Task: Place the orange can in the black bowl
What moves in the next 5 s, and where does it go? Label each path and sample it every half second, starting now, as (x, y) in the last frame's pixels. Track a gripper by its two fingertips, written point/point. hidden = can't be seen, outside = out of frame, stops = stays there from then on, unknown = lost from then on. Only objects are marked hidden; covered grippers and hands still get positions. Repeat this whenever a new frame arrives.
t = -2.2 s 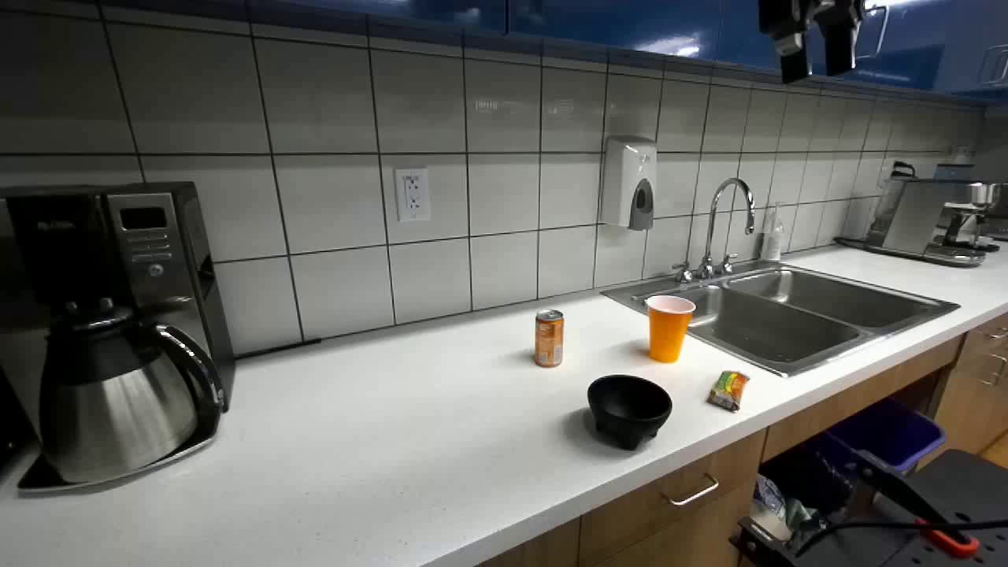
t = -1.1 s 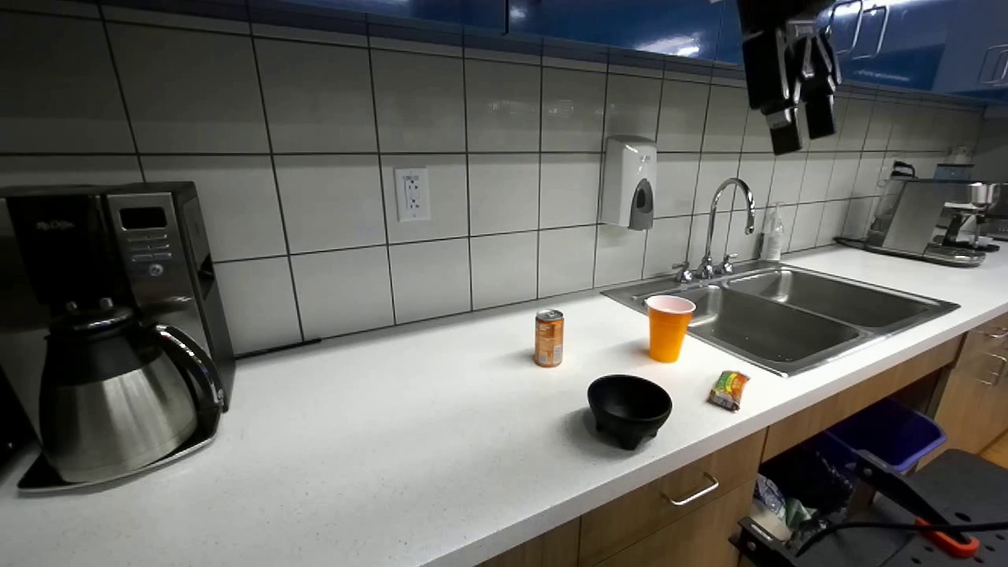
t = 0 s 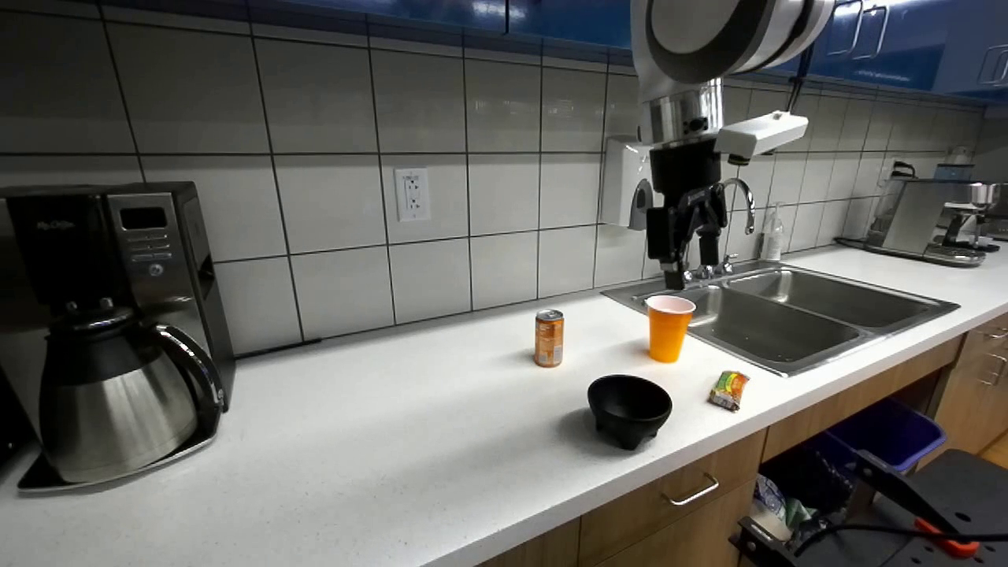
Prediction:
gripper: (705, 266)/(676, 289) (664, 304)/(631, 327) (632, 318)/(592, 338) (613, 326)/(570, 344) (597, 323)/(554, 338) (582, 323)/(538, 336) stops

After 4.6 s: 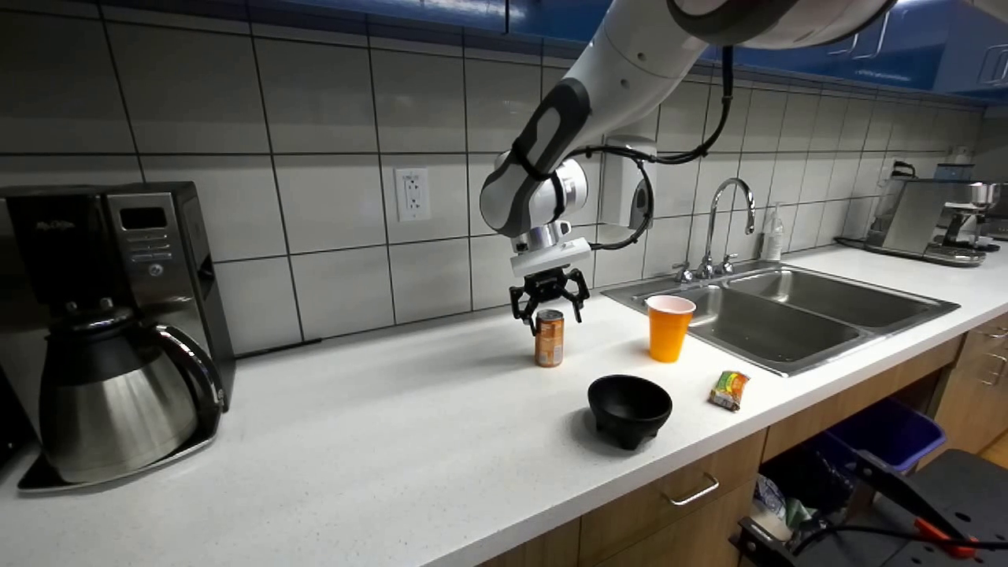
orange can: (548, 339) (548, 339) (548, 339) (548, 339) (550, 338) (551, 334) (550, 328) (556, 308) (573, 299) (591, 297) (611, 296)
gripper: (577, 321)/(537, 335) (577, 321)/(537, 335) (576, 324)/(535, 337) (573, 327)/(533, 339) (575, 329)/(535, 341) (569, 334)/(542, 343) (568, 329)/(540, 337) (573, 304)/(545, 311) (590, 297)/(560, 304) (611, 294)/(579, 301) (632, 293)/(598, 302)

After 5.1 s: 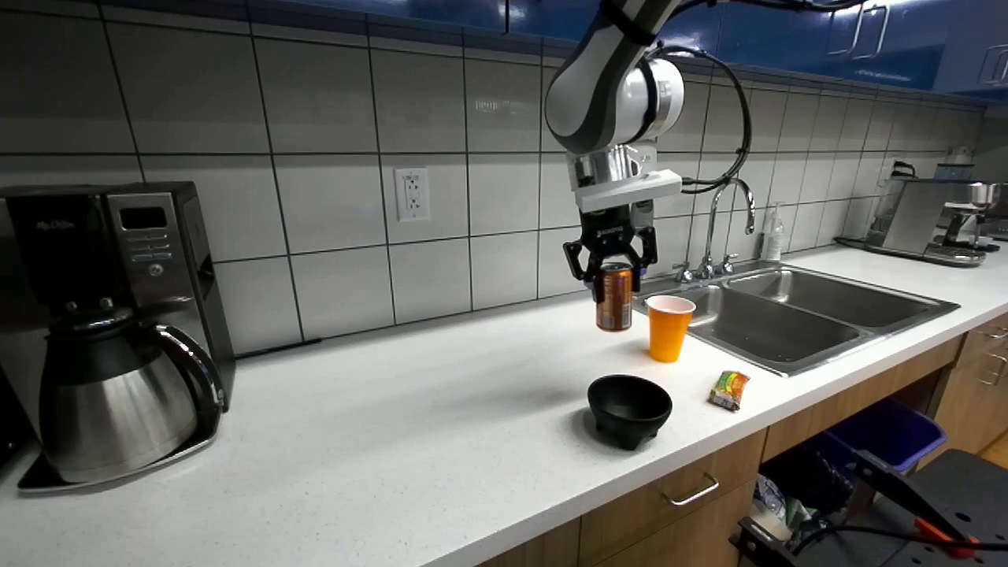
orange can: (614, 296) (624, 306) (626, 320) (629, 335) (629, 352) (628, 369) (624, 378) (622, 382) (621, 387) (626, 394) (627, 395)
gripper: (634, 293)/(600, 302) (649, 298)/(615, 310) (646, 315)/(612, 329) (650, 328)/(615, 343) (655, 346)/(621, 362) (653, 365)/(619, 381) (641, 372)/(607, 386) (640, 377)/(606, 390) (638, 381)/(603, 394) (639, 368)/(590, 387) (625, 327)/(576, 341)

